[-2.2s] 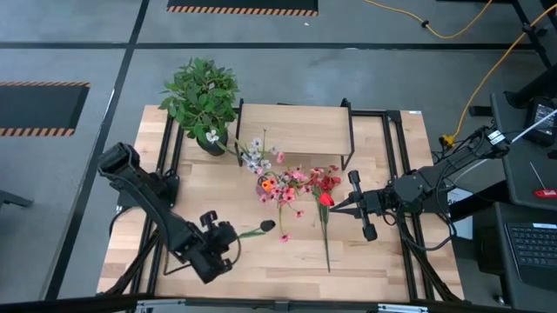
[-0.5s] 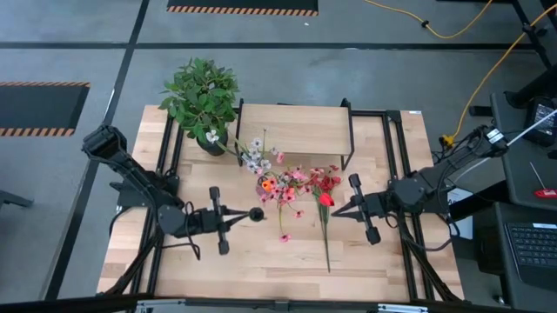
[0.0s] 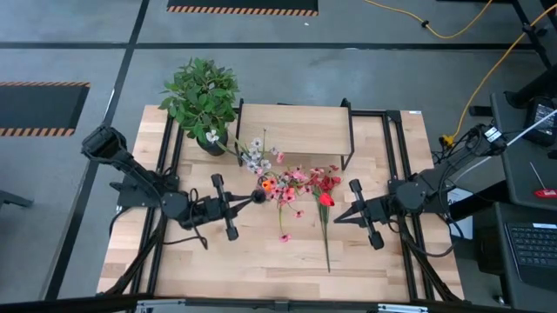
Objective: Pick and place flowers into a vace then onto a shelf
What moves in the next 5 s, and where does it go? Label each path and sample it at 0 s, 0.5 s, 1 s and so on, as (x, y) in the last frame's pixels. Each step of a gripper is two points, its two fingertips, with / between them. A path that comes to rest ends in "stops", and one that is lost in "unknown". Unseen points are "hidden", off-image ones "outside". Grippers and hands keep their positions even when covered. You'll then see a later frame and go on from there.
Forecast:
black tulip: (252, 199) (241, 183) (246, 171) (251, 171) (254, 171) (252, 175) (250, 181) stops
robot's left gripper: (255, 198)/(255, 198) (245, 185)/(245, 185) (251, 172)/(251, 173) (256, 169)/(256, 170) (255, 175)/(255, 175) (254, 175)/(255, 177) (255, 173)/(256, 181) (253, 175)/(255, 186) (250, 173)/(253, 185) (239, 175)/(241, 187) (238, 198)/(238, 199)

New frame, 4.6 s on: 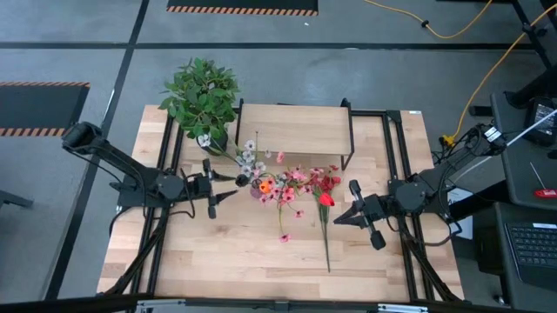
red flower bunch: (324, 207) (324, 207) (324, 207) (324, 207) (324, 207) (324, 207) (324, 207) (322, 206) (325, 205) (333, 202) (339, 197)
robot's left gripper: (237, 179)/(239, 190) (239, 199)/(239, 200) stops
robot's right gripper: (335, 223)/(334, 223) (334, 221)/(334, 221) (343, 232)/(343, 232) (343, 235)/(344, 234) (330, 239)/(338, 231) (324, 236)/(333, 229) (322, 235)/(331, 228) (324, 230)/(331, 226) (333, 227)/(333, 226) (351, 225)/(352, 225) (358, 226)/(358, 226)

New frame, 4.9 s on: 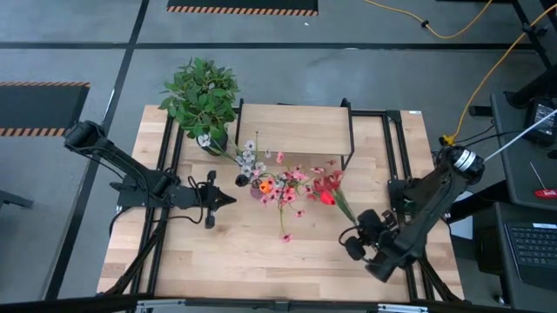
red flower bunch: (339, 200) (340, 186) (340, 170) (341, 154) (339, 147) (334, 145) (330, 143) (333, 143) (342, 144) (332, 146) (312, 148)
robot's right gripper: (357, 226)/(357, 226) (358, 215)/(358, 215) (351, 200)/(351, 200) (344, 179)/(344, 179) (340, 173)/(341, 173) (337, 177)/(337, 177) (349, 171)/(349, 171) (345, 181)/(345, 181) (341, 168)/(341, 168) (330, 165)/(330, 165) (305, 165)/(305, 165)

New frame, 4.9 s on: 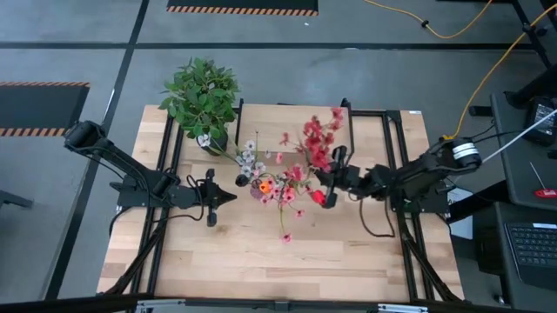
red flower bunch: (315, 149) (301, 148) (288, 147) (278, 147) (275, 150) (273, 153) (270, 155) stops
red tulip: (311, 193) (305, 196) (300, 199) (296, 202) stops
robot's right gripper: (309, 166)/(309, 166) (293, 163)/(293, 163) (285, 164)/(285, 164) (286, 166)/(286, 166) (285, 169)/(285, 169) (283, 171)/(284, 171) (283, 173)/(284, 168) (283, 173)/(285, 166) (287, 167)/(290, 160) (300, 163)/(303, 156) (318, 174)/(318, 174)

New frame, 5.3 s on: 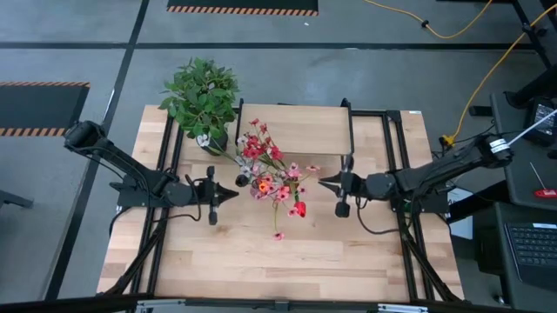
red flower bunch: (268, 152) (268, 152) (268, 152) (268, 152) (267, 153) (265, 154) (264, 152) (280, 143) (295, 134) (305, 129) (308, 126)
red vase: (285, 184) (285, 184) (285, 184) (285, 184) (285, 184) (284, 184) (282, 182) (293, 177) (304, 172) (312, 167) (315, 161)
pink flower bunch: (282, 188) (282, 188) (282, 188) (282, 188) (284, 189) (285, 190) (283, 185) (305, 178) (327, 173) (337, 174) (342, 175)
red tulip: (296, 202) (296, 202) (296, 202) (296, 202) (297, 202) (298, 203) (295, 198) (314, 192) (332, 187) (342, 186) (347, 185)
robot's right gripper: (318, 182)/(319, 180) (322, 195)/(322, 188) (312, 196)/(314, 179) (293, 191)/(297, 176) (284, 188)/(289, 173) (285, 185)/(288, 175) (286, 181)/(288, 174) (298, 173)/(301, 166) (309, 167)/(312, 161) (312, 163)/(316, 156) (316, 159)/(320, 152)

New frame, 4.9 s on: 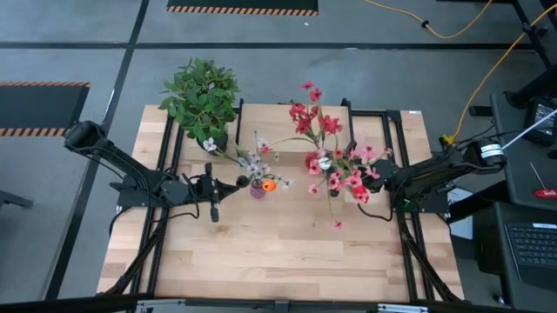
red flower bunch: (312, 125) (292, 127) (302, 118) (311, 109) (309, 98) (314, 83) (317, 80) (318, 80) (318, 83) (318, 85) (314, 88)
red vase: (317, 162) (310, 160) (316, 150) (323, 139) (324, 128) (329, 120) (332, 119) (333, 121) (334, 122) stops
pink flower bunch: (346, 174) (330, 178) (337, 166) (344, 153) (344, 132) (349, 105) (345, 98) (342, 99) (343, 102) (341, 104) (336, 105)
red tulip: (350, 185) (336, 186) (342, 175) (349, 163) (350, 146) (353, 124) (352, 120) (350, 122) (350, 125) (349, 126) (346, 128)
robot's right gripper: (316, 159)/(319, 152) (311, 157)/(314, 150) (320, 149)/(324, 141) (324, 135)/(329, 129) (324, 122)/(328, 116) (329, 113)/(333, 108) (332, 114)/(336, 109) (334, 114)/(338, 110) stops

